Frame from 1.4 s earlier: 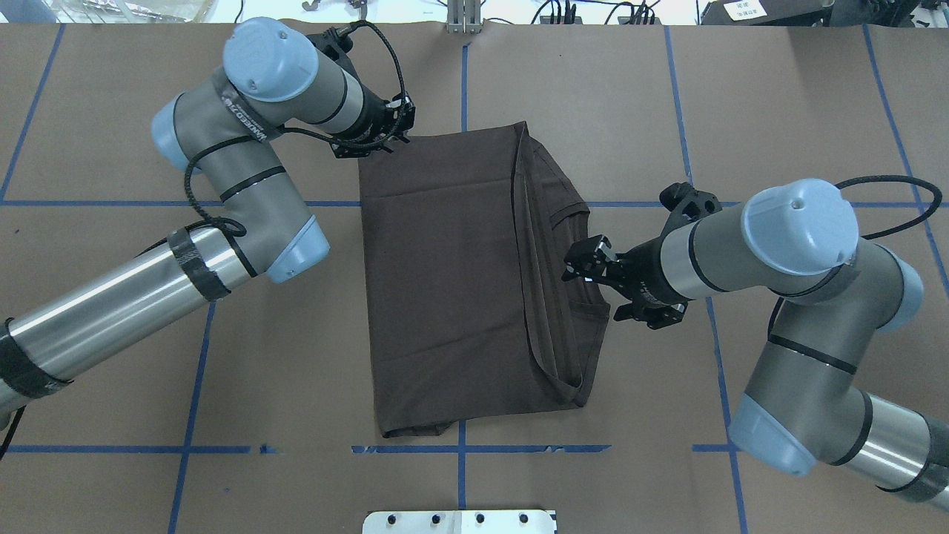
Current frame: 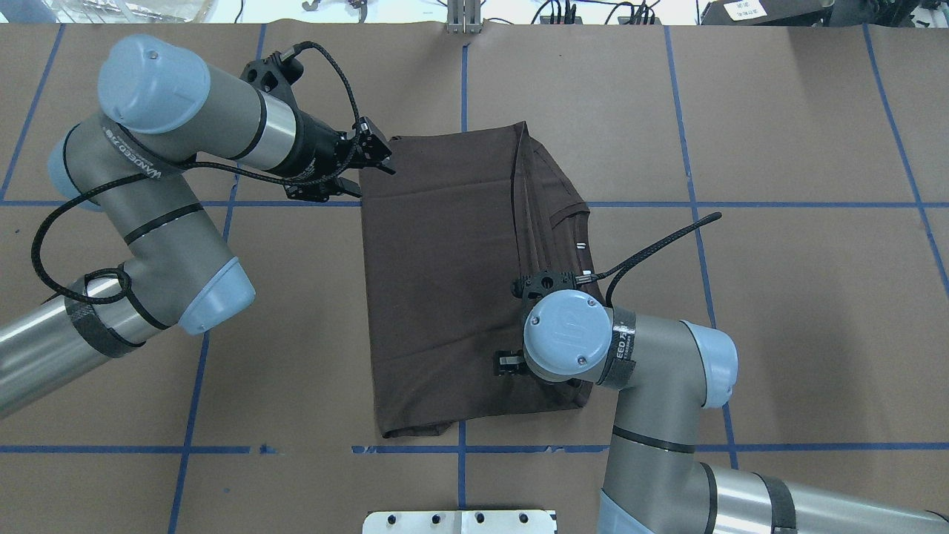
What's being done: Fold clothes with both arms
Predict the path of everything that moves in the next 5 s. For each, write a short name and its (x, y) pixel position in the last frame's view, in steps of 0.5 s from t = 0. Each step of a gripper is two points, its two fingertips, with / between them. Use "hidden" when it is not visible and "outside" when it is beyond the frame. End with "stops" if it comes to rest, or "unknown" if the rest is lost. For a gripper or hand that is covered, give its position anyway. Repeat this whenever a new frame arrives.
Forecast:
robot's left gripper: (361, 190)/(392, 169) (361, 190)/(392, 169) (360, 191)/(391, 169) (360, 191)/(391, 170) (359, 191)/(390, 170) (359, 191)/(390, 169) (359, 191)/(390, 169) (359, 191)/(390, 170) (362, 193)/(393, 171) (369, 263)/(400, 237) (374, 378)/(405, 352)
robot's right gripper: (517, 368)/(574, 363) (581, 370)/(636, 355) (608, 376)/(665, 362) (555, 370)/(605, 387) (548, 367)/(580, 388) (563, 367)/(581, 380) (580, 373)/(591, 381) (580, 377)/(584, 380) (580, 378)/(581, 379) (591, 385)/(592, 386) (594, 392)/(595, 393)

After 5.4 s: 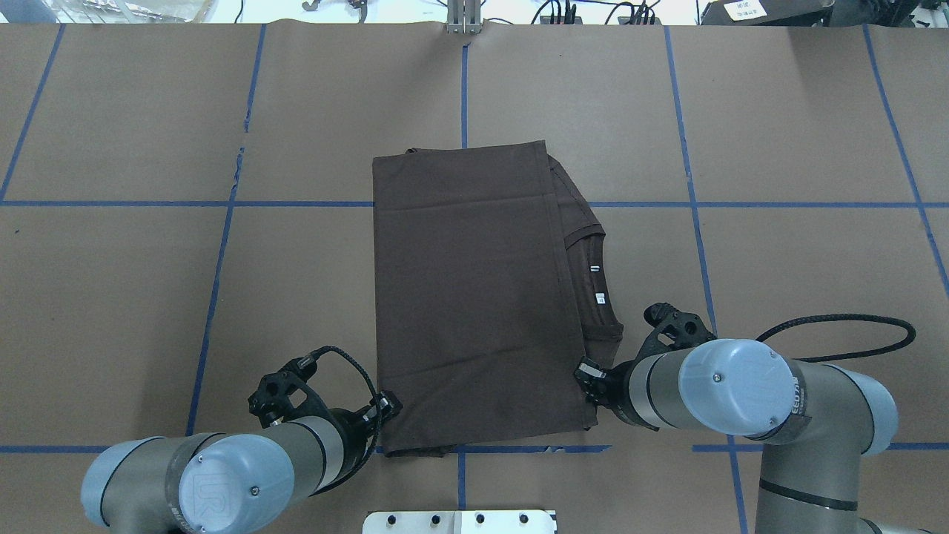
dark brown T-shirt: (485, 298) (486, 300) (486, 301) (490, 310) (493, 311) (493, 295) (494, 279) (494, 272) (492, 266) stops
robot's left gripper: (365, 434)/(395, 408) (371, 463)/(399, 439) (385, 455)/(392, 449) (388, 442)/(388, 442) (379, 446)/(380, 445) (369, 356)/(370, 356) (369, 302)/(369, 302) (369, 246)/(370, 246) (367, 215)/(367, 215) (374, 203)/(375, 202) (377, 201)/(377, 201)
robot's right gripper: (592, 396)/(594, 397) (590, 404)/(592, 405) (590, 405)/(592, 406) (588, 410)/(589, 410) (597, 420)/(598, 422) (568, 347)/(570, 348) (568, 287)/(569, 288) (575, 255)/(577, 256) (570, 235)/(571, 236) (576, 231)/(577, 232) (578, 229)/(580, 231)

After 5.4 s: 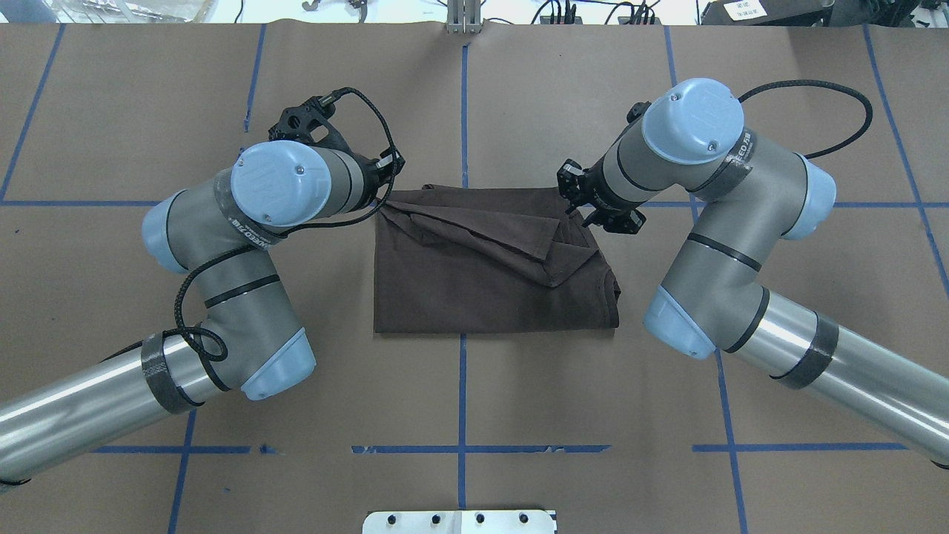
robot's left gripper: (378, 183)/(385, 179) (367, 184)/(397, 162) (354, 182)/(381, 162) (340, 182)/(366, 160) (338, 183)/(364, 161) (338, 184)/(364, 162) (340, 185)/(366, 163) (339, 189)/(365, 168) (277, 200)/(305, 187) (87, 165)/(124, 167) outside
robot's right gripper: (573, 212)/(582, 219) (554, 191)/(591, 220) (529, 250)/(546, 262) (500, 287)/(500, 287) (488, 278)/(488, 278) (505, 249)/(505, 249) (567, 175)/(567, 175) (596, 136)/(596, 136) (709, 99)/(709, 99) (880, 94)/(895, 96) (945, 149)/outside

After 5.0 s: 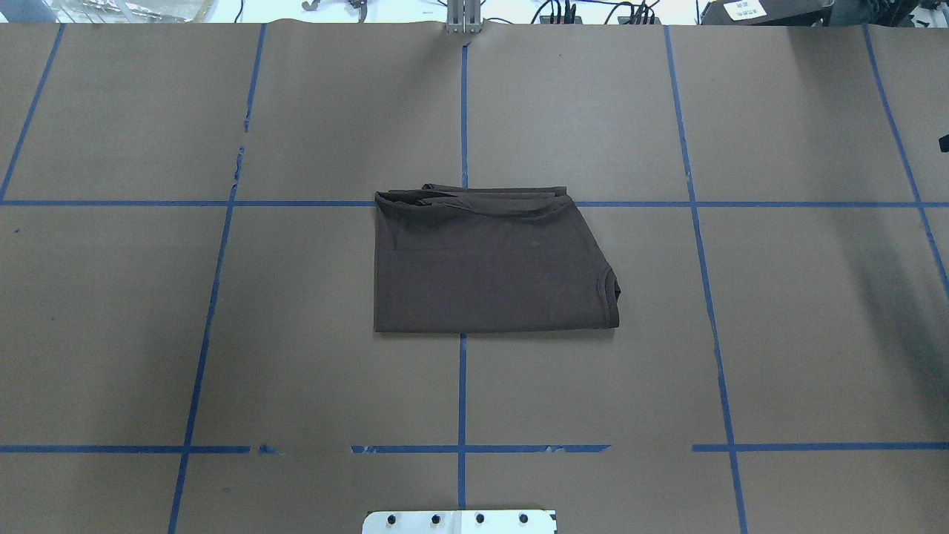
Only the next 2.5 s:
robot's right gripper: (944, 147)/outside outside outside outside outside outside

